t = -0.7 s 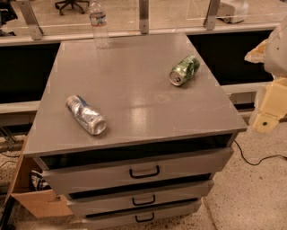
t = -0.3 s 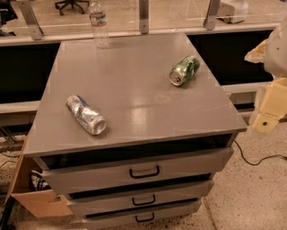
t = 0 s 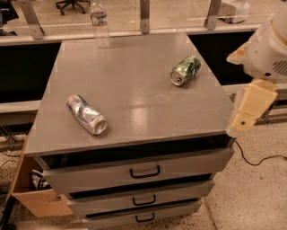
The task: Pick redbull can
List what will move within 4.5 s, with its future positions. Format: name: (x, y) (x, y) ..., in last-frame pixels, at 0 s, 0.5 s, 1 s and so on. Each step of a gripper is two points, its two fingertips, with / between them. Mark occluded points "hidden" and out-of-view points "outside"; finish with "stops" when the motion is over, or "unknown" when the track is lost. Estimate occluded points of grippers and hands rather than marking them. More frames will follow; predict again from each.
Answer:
silver and blue Red Bull can: (86, 115) (86, 115) (86, 115) (86, 115) (86, 115) (86, 115) (86, 113) (86, 110) (83, 106) (89, 85)
robot gripper: (233, 134)/(227, 60) (184, 132)/(180, 62) (146, 131)/(147, 67) (113, 133)/(121, 73) (93, 134)/(106, 80) (80, 136)/(96, 86) (76, 133)/(92, 95) (77, 128)/(89, 103) (78, 119)/(86, 102) (84, 98)/(92, 80)

